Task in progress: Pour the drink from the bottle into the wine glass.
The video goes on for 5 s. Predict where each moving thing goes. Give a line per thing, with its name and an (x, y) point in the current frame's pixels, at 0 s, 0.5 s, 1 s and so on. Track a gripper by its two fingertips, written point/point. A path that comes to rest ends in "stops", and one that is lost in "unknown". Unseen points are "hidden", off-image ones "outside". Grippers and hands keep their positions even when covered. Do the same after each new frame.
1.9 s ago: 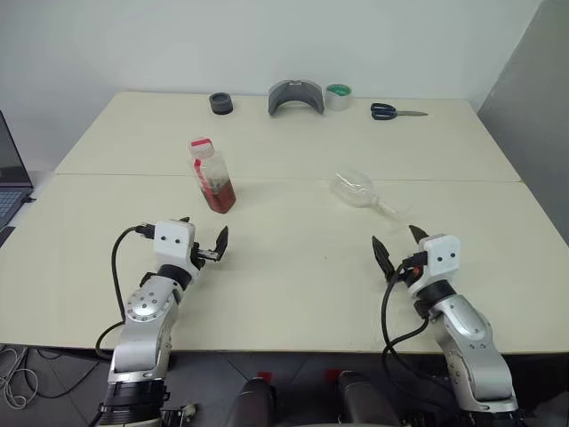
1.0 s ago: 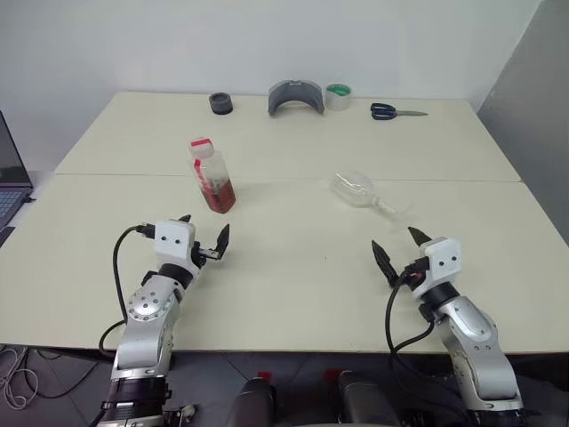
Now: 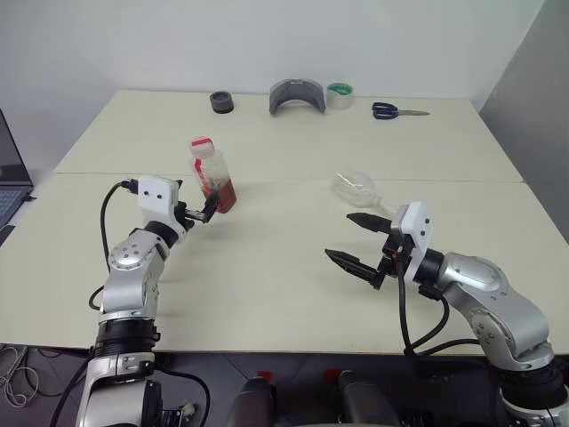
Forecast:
clear bottle of reddish drink: (212, 178) (212, 178) (212, 178) (211, 177) (229, 183) (280, 199) (325, 217) (327, 220) (327, 225) (324, 220) (324, 215)
bottle cap with red stripe: (201, 146) (201, 146) (201, 146) (200, 145) (220, 150) (278, 168) (329, 188) (331, 191) (330, 196) (325, 189) (325, 183)
left gripper: (181, 181)/(218, 191) (189, 160)/(226, 171) (201, 151)/(237, 163) (201, 154)/(228, 163) (221, 161)/(245, 169) (283, 179)/(299, 192) (339, 205)/(344, 222) (341, 208)/(346, 224) (343, 211)/(349, 229) (339, 204)/(344, 221) (339, 200)/(344, 217)
right gripper: (325, 250)/(347, 215) (317, 246)/(338, 210) (315, 241)/(336, 205) (313, 242)/(335, 205) (315, 238)/(337, 199) (318, 224)/(342, 185) (309, 199)/(338, 168) (312, 197)/(331, 177) (314, 210)/(322, 184) (317, 201)/(347, 166) (301, 195)/(340, 172)

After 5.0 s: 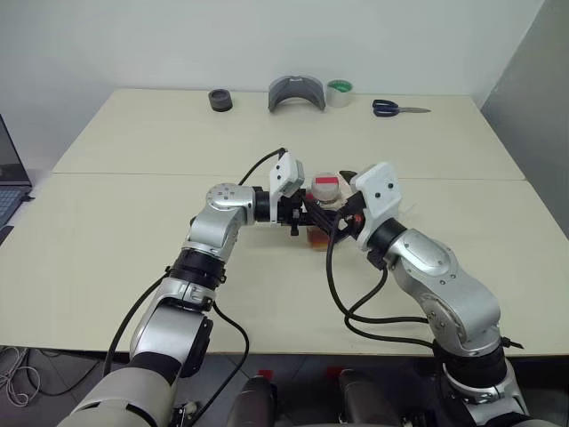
right gripper: (301, 195)/(340, 172) (304, 187)/(335, 169) (305, 191)/(324, 173) (307, 198)/(322, 173) (302, 198)/(340, 166) (302, 184)/(340, 163) (305, 187)/(325, 172) (308, 200)/(323, 177) (304, 203)/(332, 166) (301, 201)/(332, 164) (306, 194)/(339, 161)

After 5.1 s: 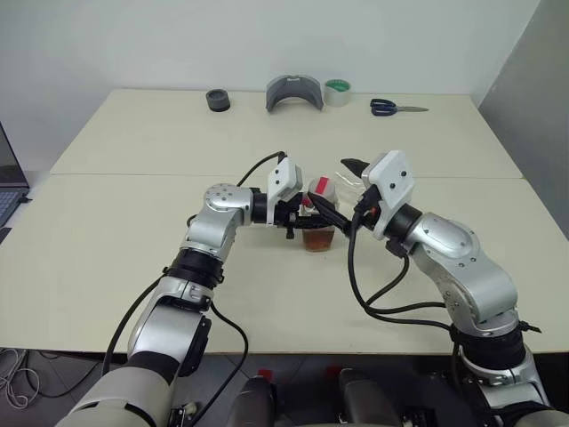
right gripper: (308, 192)/(340, 160) (307, 193)/(340, 160) (305, 192)/(337, 159) (303, 192)/(335, 158) (308, 195)/(340, 162) (312, 196)/(344, 163) (313, 197)/(345, 164) (314, 197)/(346, 164) (316, 196)/(349, 163) (319, 194)/(351, 162) (321, 193)/(354, 161)

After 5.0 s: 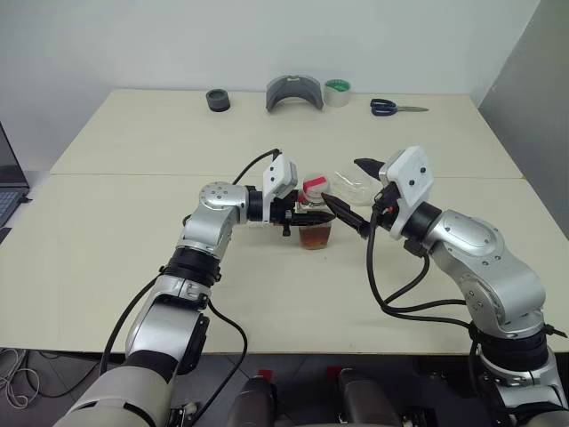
clear bottle of reddish drink: (315, 214) (315, 214) (316, 214) (317, 215) (317, 216) (316, 215) (312, 212) (305, 207) (236, 173) (205, 167) (199, 168)
bottle cap with red stripe: (316, 185) (316, 185) (317, 185) (317, 186) (318, 187) (342, 200) (398, 232) (443, 258) hidden (447, 260) (442, 257)
left gripper: (331, 199)/(336, 216) (331, 199)/(336, 216) (331, 199)/(336, 216) (332, 199)/(337, 217) (332, 201)/(338, 218) (331, 200)/(336, 216) (327, 197)/(332, 213) (319, 191)/(325, 207) (235, 153)/(254, 164) (197, 146)/(220, 153) (183, 145)/(221, 156)
right gripper: (321, 193)/(354, 161) (315, 197)/(347, 164) (305, 206)/(335, 172) (301, 200)/(328, 171) (303, 195)/(321, 173) (324, 203)/(342, 184) (371, 229)/(400, 213) (407, 250)/(445, 232) (312, 225)/(339, 192) (267, 221)/(292, 188) (263, 221)/(289, 187)

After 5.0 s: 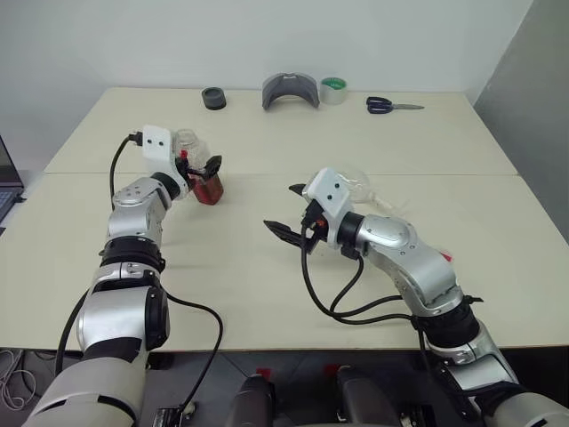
clear bottle of reddish drink: (199, 168) (199, 168) (199, 168) (202, 167) (199, 168) (196, 168) (195, 168) (193, 168) (192, 169) (189, 171) (187, 172)
clear wine glass: (362, 191) (362, 191) (362, 191) (362, 191) (361, 191) (359, 190) (350, 180) (332, 142) (330, 157) (340, 179) (311, 172)
left gripper: (183, 145)/(221, 156) (183, 164)/(221, 173) (176, 196)/(213, 210) (243, 197)/(271, 224) (262, 194)/(287, 224) (273, 189)/(298, 222) (270, 193)/(295, 223) (258, 193)/(281, 221) (249, 190)/(269, 220) (248, 185)/(269, 215) (229, 192)/(256, 219)
right gripper: (263, 221)/(289, 187) (265, 223)/(290, 190) (314, 216)/(345, 188) (349, 208)/(382, 185) (360, 205)/(383, 186) (365, 202)/(380, 188) (358, 190)/(363, 184) (334, 163)/(337, 157) (323, 180)/(327, 175) (328, 197)/(333, 194) (302, 190)/(308, 188)

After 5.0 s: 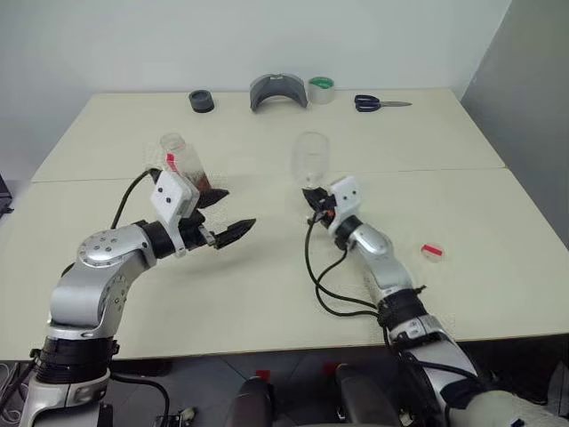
clear bottle of reddish drink: (187, 172) (189, 171) (189, 171) (187, 172) (196, 169) (196, 169) (196, 169) (199, 168) (219, 159) (267, 133) (272, 120)
clear wine glass: (311, 172) (297, 176) (297, 176) (294, 176) (303, 177) stops
left gripper: (229, 192)/(256, 219) (214, 193)/(244, 217) (217, 187)/(246, 213) (204, 197)/(237, 217) (180, 200)/(213, 213) (181, 177)/(214, 194) (182, 165)/(215, 180) (187, 158)/(216, 168) (210, 150)/(232, 160) (265, 122)/(281, 138) (269, 107)/(278, 127)
right gripper: (302, 190)/(308, 188) (290, 194)/(296, 191) (281, 203)/(309, 187) (307, 239)/(330, 216) (291, 258)/(311, 223) (284, 257)/(305, 221) (284, 254)/(305, 219) (286, 250)/(307, 214) (295, 236)/(319, 202) (315, 206)/(347, 177) (323, 187)/(357, 160)

